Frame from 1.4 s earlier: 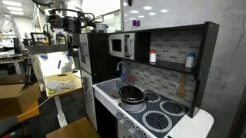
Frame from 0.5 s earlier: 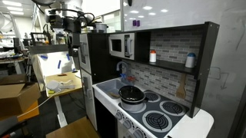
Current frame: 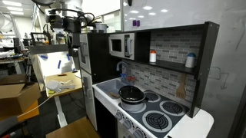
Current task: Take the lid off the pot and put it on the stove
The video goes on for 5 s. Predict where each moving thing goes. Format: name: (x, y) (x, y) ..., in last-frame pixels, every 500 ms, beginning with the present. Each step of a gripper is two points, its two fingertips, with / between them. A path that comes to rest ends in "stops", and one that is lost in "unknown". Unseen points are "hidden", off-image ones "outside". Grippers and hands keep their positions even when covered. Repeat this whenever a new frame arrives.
black robot gripper: (71, 56)/(76, 57) (71, 56)/(76, 57) (71, 56)/(76, 57) (71, 56)/(76, 57) (71, 56)/(76, 57) (74, 58)/(79, 60) (81, 65)/(88, 66) (89, 70)/(98, 71) (95, 73)/(105, 74) (98, 75)/(108, 76) (103, 77)/(113, 80)

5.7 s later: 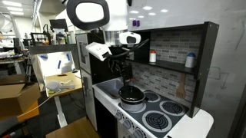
black robot gripper: (116, 80)/(125, 85) (121, 82)/(130, 87) (126, 82)/(134, 87) (128, 83)/(136, 88) (128, 84)/(137, 90) (128, 85)/(137, 90) (128, 85)/(137, 91) (128, 86)/(136, 92) (127, 87)/(136, 93) stops

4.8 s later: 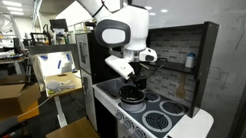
black pot lid: (131, 94) (131, 94) (132, 93) (131, 91) (129, 89) (129, 89) (130, 96) (132, 102) (137, 108) (142, 113) (148, 118)
black robot gripper: (128, 88)/(138, 93) (129, 89)/(137, 93) (131, 89)/(135, 91) (130, 87)/(134, 89) (129, 84)/(133, 86) (129, 84)/(132, 86) (130, 91)/(134, 93) (132, 97)/(136, 99) (137, 102)/(141, 104) (142, 108)/(146, 110) (148, 112)/(152, 114)

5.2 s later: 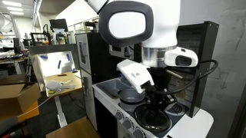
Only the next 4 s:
black pot lid: (152, 118) (160, 116) (160, 114) (158, 117) (157, 120) (155, 123) stops
black robot gripper: (152, 112)/(156, 115) (160, 111)/(164, 113) (159, 109)/(163, 112) (157, 109)/(164, 114) (154, 110)/(165, 116) (151, 110)/(166, 117) (138, 102)/(151, 110) (121, 100)/(133, 108) (115, 82)/(125, 92)

